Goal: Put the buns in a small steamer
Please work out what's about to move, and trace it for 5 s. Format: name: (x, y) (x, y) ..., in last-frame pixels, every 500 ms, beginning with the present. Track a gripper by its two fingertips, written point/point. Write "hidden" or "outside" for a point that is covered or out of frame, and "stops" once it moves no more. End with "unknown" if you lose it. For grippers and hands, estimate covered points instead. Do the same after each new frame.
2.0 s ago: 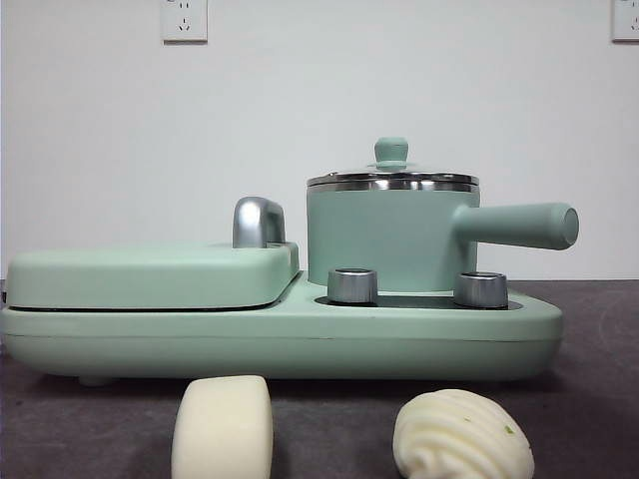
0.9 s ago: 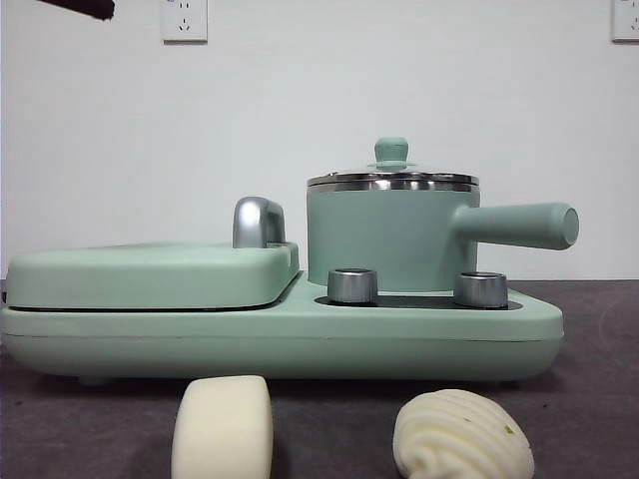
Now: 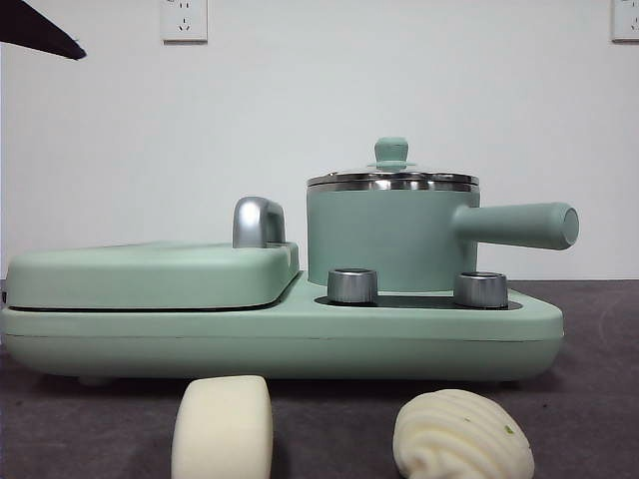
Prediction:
glass lid with green knob: (392, 171) (392, 171) (392, 171) (392, 171) (392, 171) (394, 170) (378, 146) (325, 101) (208, 98) (192, 100) (186, 99)
smooth rectangular white bun: (223, 433) (223, 433) (223, 433) (223, 433) (223, 433) (223, 433) (223, 433) (223, 433) (223, 433) (230, 427) (262, 186)
left gripper: (84, 56)/(150, 0) (144, 75)/(209, 0) (228, 85)/(294, 19) (298, 113)/(365, 69) (364, 146)/(434, 118) (378, 161)/(410, 155) (364, 129)/(395, 123) (311, 83)/(342, 78) (198, 82)/(227, 78) (181, 83)/(209, 80) (175, 83)/(203, 80)
right gripper: outside outside outside outside outside outside outside (510, 10)/(575, 16) (199, 168)/(348, 244) (179, 435)/(288, 429) (240, 172)/(295, 168)

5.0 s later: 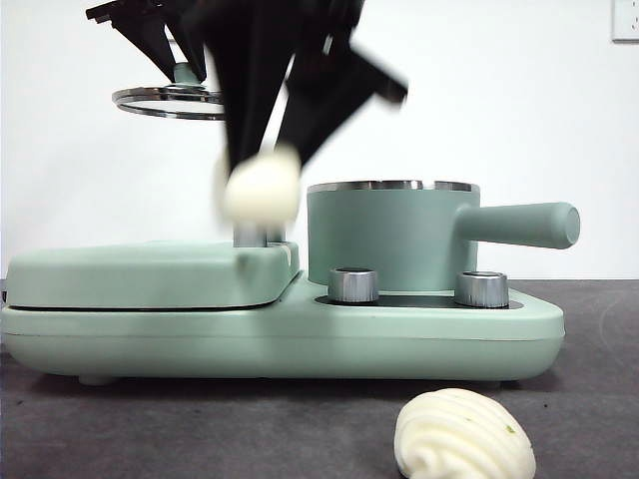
smooth rectangular white bun: (258, 188) (359, 147) hidden hidden hidden hidden hidden hidden hidden hidden hidden
swirled white bun with green specks: (463, 441) (463, 441) (463, 441) (463, 441) (463, 441) (463, 441) (463, 441) (441, 279) (423, 99) (427, 196) hidden
right gripper: (236, 174)/(292, 170) (348, 140)/(380, 138) (344, 193)/(392, 199) (321, 132)/(381, 152) (404, 0)/(466, 1) (506, 207)/(578, 240) (459, 392)/(522, 377) (425, 275)/(478, 261) (409, 92)/(448, 88) (416, 190)/(443, 187) (413, 199)/(451, 197)

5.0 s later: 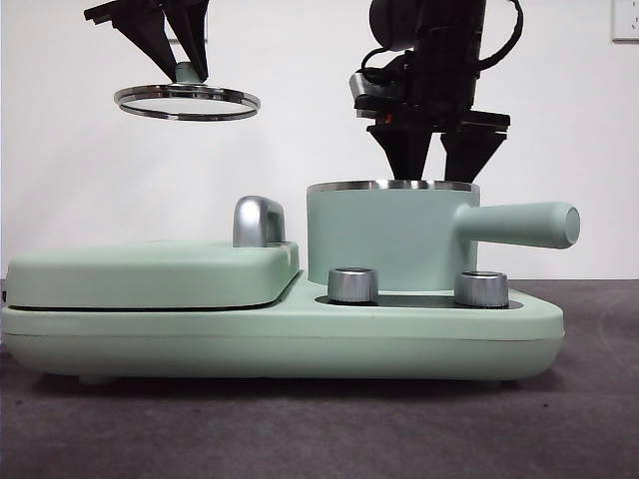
glass lid with green knob: (187, 100) (190, 99) (217, 95) (304, 92) (372, 101) (396, 143) (392, 157) (393, 163) (395, 167) stops
left gripper: (176, 83)/(205, 81) (179, 82)/(208, 80) (206, 78)/(234, 75) (288, 73)/(322, 68) (353, 80)/(390, 75) (379, 125)/(413, 119) (376, 143)/(408, 138) (377, 150)/(409, 145) (379, 157)/(411, 152) (357, 170)/(429, 151) outside
right gripper: (412, 204)/(450, 202) (428, 89)/(477, 97) outside outside outside outside outside outside outside outside outside

